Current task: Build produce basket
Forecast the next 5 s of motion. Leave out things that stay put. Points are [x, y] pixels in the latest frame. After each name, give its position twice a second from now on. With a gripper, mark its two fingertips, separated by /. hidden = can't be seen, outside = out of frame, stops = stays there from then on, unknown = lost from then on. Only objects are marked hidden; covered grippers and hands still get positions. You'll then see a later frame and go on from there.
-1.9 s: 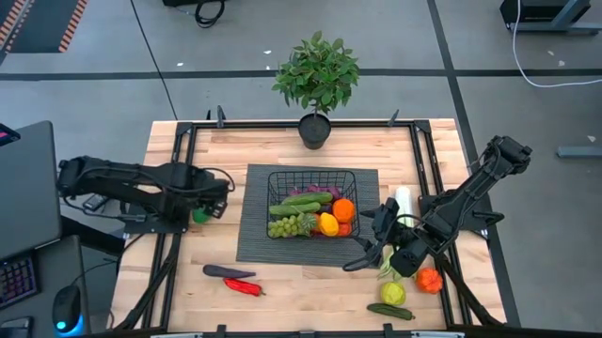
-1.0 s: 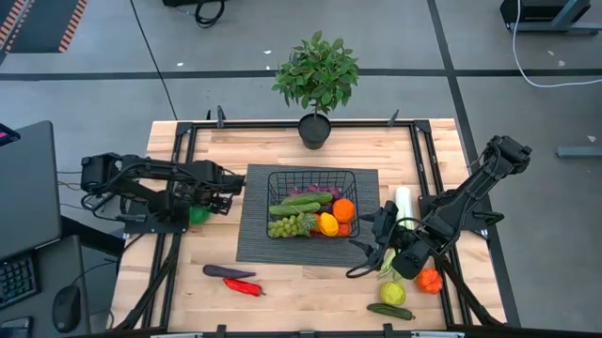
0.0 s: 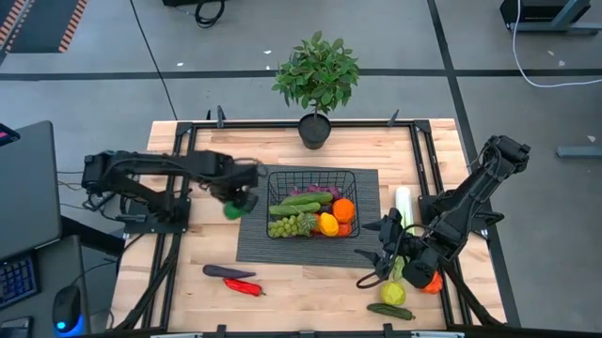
green bell pepper: [234, 208] [275, 194] [285, 191] [283, 190] [283, 190] [283, 190] [283, 190] [283, 190] [283, 190] hidden hidden
red chili pepper: [244, 287] [244, 287] [244, 287] [244, 287] [244, 287] [244, 287] hidden hidden hidden [298, 200] [294, 195]
robot's left gripper: [232, 199]/[241, 204] [278, 183]/[284, 193] [283, 176]/[289, 192] [270, 198]/[275, 214] [248, 248]/[252, 265] [245, 279]/[246, 295] [250, 281]/[249, 297] [255, 277]/[255, 283] [277, 254]/[276, 263] [302, 205]/[303, 213] [301, 182]/[304, 201]
robot's right gripper: [356, 250]/[362, 227] [355, 247]/[363, 225] [352, 248]/[360, 227] [351, 244]/[359, 222] [350, 242]/[358, 220] [347, 250]/[354, 228] [346, 253]/[353, 234] [346, 255]/[353, 235] [347, 257]/[353, 236] [346, 257]/[351, 234] [341, 242]/[348, 220]

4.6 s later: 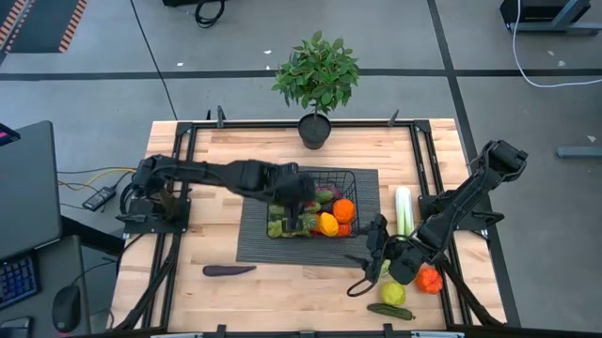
purple eggplant: [228, 270] [228, 270] [228, 270] [228, 270] [226, 269] [226, 263] [241, 244] [281, 205] [304, 197] [318, 193] [324, 185]
robot's left gripper: [304, 197]/[305, 206] [294, 182]/[298, 203] [255, 226]/[259, 246] [233, 250]/[237, 268] [227, 261]/[230, 279] [227, 261]/[228, 266] [241, 246]/[242, 251] [290, 200]/[290, 205] [308, 189]/[308, 196] [298, 180]/[299, 198] [292, 190]/[292, 203]
robot's right gripper: [346, 255]/[351, 233] [341, 241]/[348, 219] [339, 237]/[345, 215] [339, 243]/[345, 220] [337, 237]/[344, 215] [334, 228]/[342, 207] [334, 228]/[343, 207] [341, 223]/[348, 201] [349, 208]/[358, 187] [347, 211]/[356, 190] [353, 234]/[358, 212]

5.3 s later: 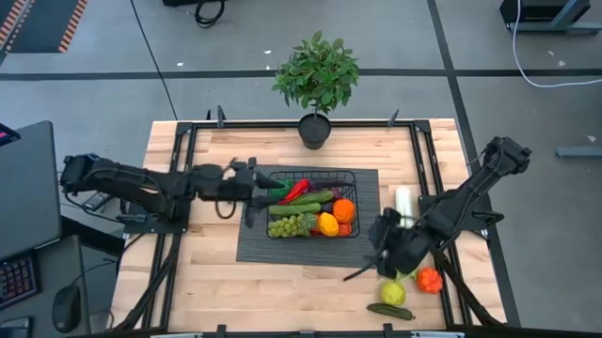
round yellow-green fruit: [393, 293] [393, 293] [393, 293] [393, 293] hidden [374, 247] [366, 232] [356, 213] [345, 193] [343, 189] [343, 189]
robot's left gripper: [285, 187]/[285, 199] [279, 206]/[278, 219] [276, 207]/[274, 220] [276, 206]/[274, 220] [277, 203]/[276, 216] [277, 203]/[276, 216] [277, 203]/[276, 216] [279, 206]/[278, 218] [278, 216]/[277, 229] stops
robot's right gripper: [364, 257]/[368, 234] [388, 297]/[395, 276] [391, 303]/[402, 283] [389, 301]/[402, 279] [394, 300]/[404, 280] [382, 272]/[394, 252] [344, 221]/[356, 201] [327, 201]/[339, 180] [338, 215]/[348, 194] [366, 250]/[377, 229] [384, 300]/[394, 276]

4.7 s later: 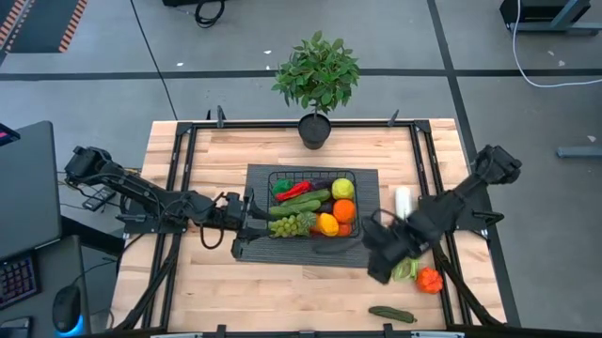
robot's left gripper: [278, 219]/[276, 232] [277, 224]/[274, 236] [276, 221]/[275, 232] [275, 221]/[275, 233] [272, 240]/[270, 252] [273, 236]/[273, 248] [273, 239]/[273, 251] [277, 233]/[278, 244] [273, 242]/[273, 253] [272, 238]/[273, 249] [274, 230]/[276, 241]
robot's right gripper: [372, 269]/[384, 247] [391, 310]/[399, 285] [391, 332]/[397, 305] [392, 324]/[397, 301] [393, 318]/[395, 295] [386, 305]/[386, 299] [353, 262]/[353, 255] [327, 213]/[327, 206] [319, 209]/[320, 195] [338, 222]/[346, 203] [359, 247]/[368, 231]

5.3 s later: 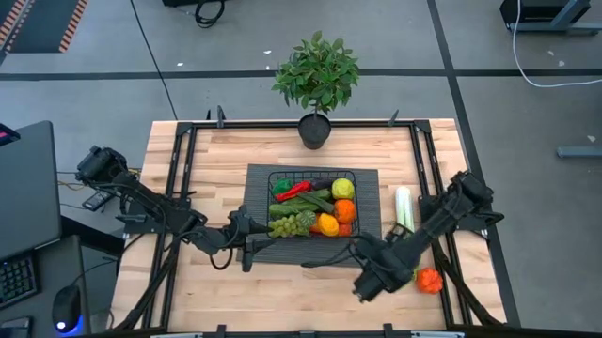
orange-red pumpkin: [429, 280] hidden hidden hidden hidden hidden hidden hidden [409, 285] [394, 281] [374, 269]
robot's left gripper: [274, 231]/[276, 241] [272, 238]/[273, 249] [270, 242]/[271, 253] [269, 246]/[270, 257] [268, 250]/[268, 261] stops
robot's right gripper: [377, 260]/[388, 244] [416, 274]/[433, 261] [418, 288]/[438, 274] [417, 286]/[437, 274] [422, 285]/[441, 273] [424, 286]/[439, 275] [423, 291]/[438, 280] [412, 294]/[428, 282] [405, 294]/[420, 281] [389, 289]/[402, 274] [371, 279]/[383, 262]

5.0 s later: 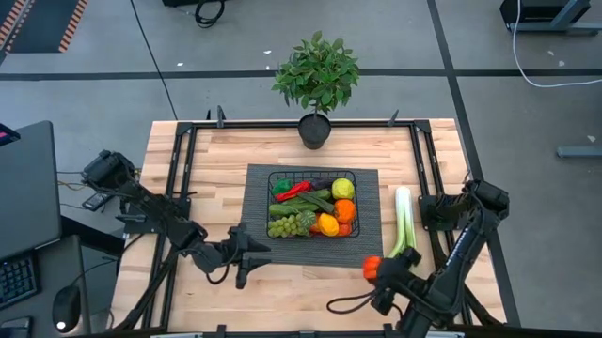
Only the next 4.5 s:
orange-red pumpkin: [374, 269] [350, 240] [326, 211] [314, 210] [301, 208] [288, 207] [292, 204] [297, 202] stops
robot's left gripper: [271, 251]/[271, 262] [268, 258]/[268, 269] [262, 246]/[264, 257] [270, 210]/[275, 220] [265, 196]/[271, 206] [264, 183]/[271, 192] [279, 196]/[283, 207] [293, 183]/[293, 196] [291, 192]/[291, 204] [302, 200]/[301, 211]
robot's right gripper: [371, 279]/[383, 262] [344, 259]/[356, 240] [322, 222]/[337, 206] [302, 198]/[314, 182] [288, 206]/[297, 188] [286, 217]/[294, 199] [294, 217]/[300, 199] [295, 211]/[302, 193] [293, 215]/[300, 196] [293, 219]/[300, 198]

